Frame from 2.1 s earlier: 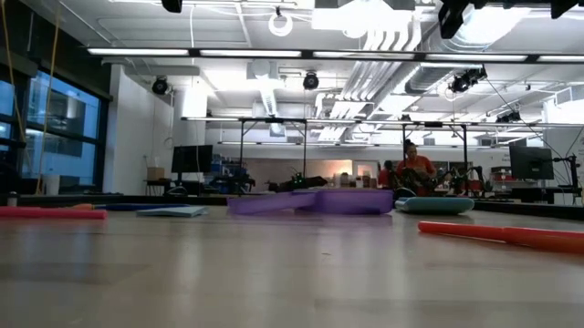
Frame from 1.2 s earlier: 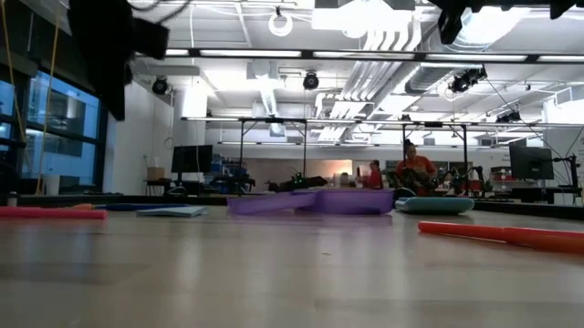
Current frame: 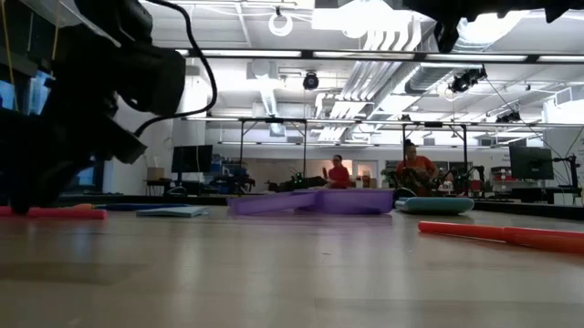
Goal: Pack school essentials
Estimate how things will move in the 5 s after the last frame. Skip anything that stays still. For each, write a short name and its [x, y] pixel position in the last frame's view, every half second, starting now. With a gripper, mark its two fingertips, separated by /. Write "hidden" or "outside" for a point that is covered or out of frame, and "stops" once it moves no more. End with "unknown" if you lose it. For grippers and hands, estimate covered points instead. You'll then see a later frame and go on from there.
pink pen: [46, 213] [46, 213] [59, 208] [122, 150] [194, 71] hidden hidden [319, 57] [336, 114] [344, 159] [336, 168]
robot's left gripper: [46, 211]/[25, 217] [47, 222]/[27, 227] [43, 223]/[42, 224] [115, 176]/[113, 175] outside outside outside [310, 38]/[311, 36] [349, 131]/[350, 130] [336, 162]/[337, 162] [333, 170]/[334, 170]
robot's right gripper: [403, 5]/[403, 5] [402, 7]/[402, 7] [403, 8]/[403, 8] [403, 10]/[403, 10] [401, 10]/[401, 10] outside outside outside outside outside outside

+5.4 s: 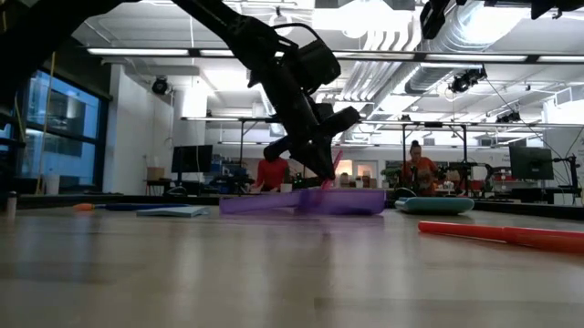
pink pen: [330, 175] [317, 183] [317, 197] stops
robot's left gripper: [326, 176]/[327, 176] [314, 183]/[316, 183] [311, 183]/[320, 182] [316, 128]/[327, 124] outside outside outside outside outside outside outside
robot's right gripper: outside outside outside outside outside outside outside outside outside [432, 45]/[432, 45] [460, 147]/[473, 158]

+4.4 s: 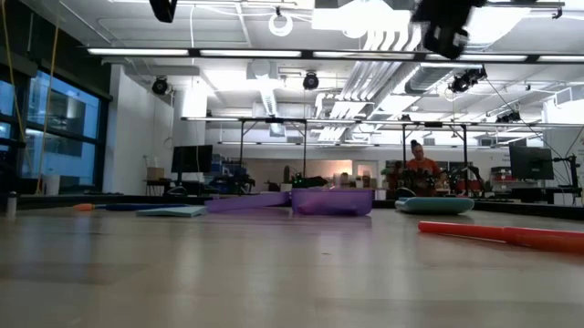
orange pen: [506, 234] [506, 234] [506, 234] [505, 234] [506, 233] [503, 194] [471, 111] [405, 44] [366, 4] [349, 53] [341, 149]
robot's right gripper: [418, 24]/[418, 24] [461, 134]/[471, 145] [457, 204]/[473, 210] [460, 221]/[471, 225] [466, 230]/[473, 232] [472, 174]/[473, 174] [404, 80]/[404, 80] outside outside [342, 18]/[342, 18] [334, 145]/[334, 145]

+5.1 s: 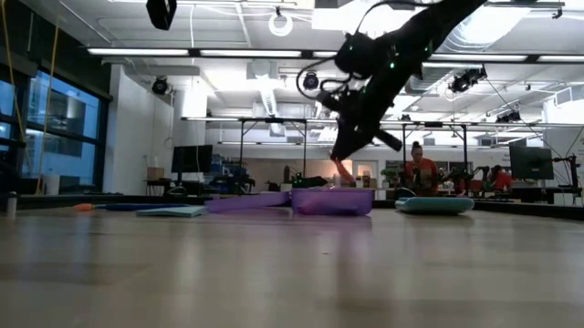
orange pen: [341, 169] [346, 183] [347, 198] [346, 200] stops
robot's left gripper: outside outside outside outside outside outside outside outside outside outside [104, 46]/[37, 20]
robot's right gripper: [335, 158]/[335, 158] [343, 172]/[344, 172] [342, 184]/[342, 184] [338, 183]/[346, 186] [344, 134]/[353, 139] [367, 26]/[368, 41] outside outside outside outside outside

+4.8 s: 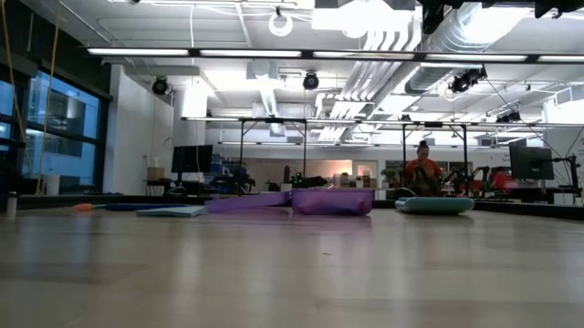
robot's left gripper: [146, 8]/outside [28, 136]/outside outside outside outside outside outside [87, 134]/[65, 130] outside outside outside

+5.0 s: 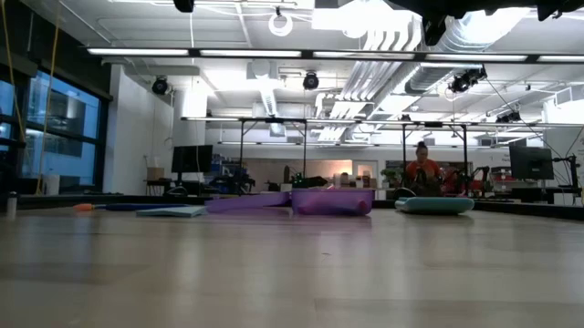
pink eraser: hidden hidden [308, 104] [310, 171] [305, 188] [304, 204] [299, 206] stops
robot's left gripper: outside outside [309, 106]/[314, 102] [307, 172]/[313, 169] [302, 186]/[309, 184] [298, 189]/[309, 184] [300, 154]/[314, 146] outside outside outside outside

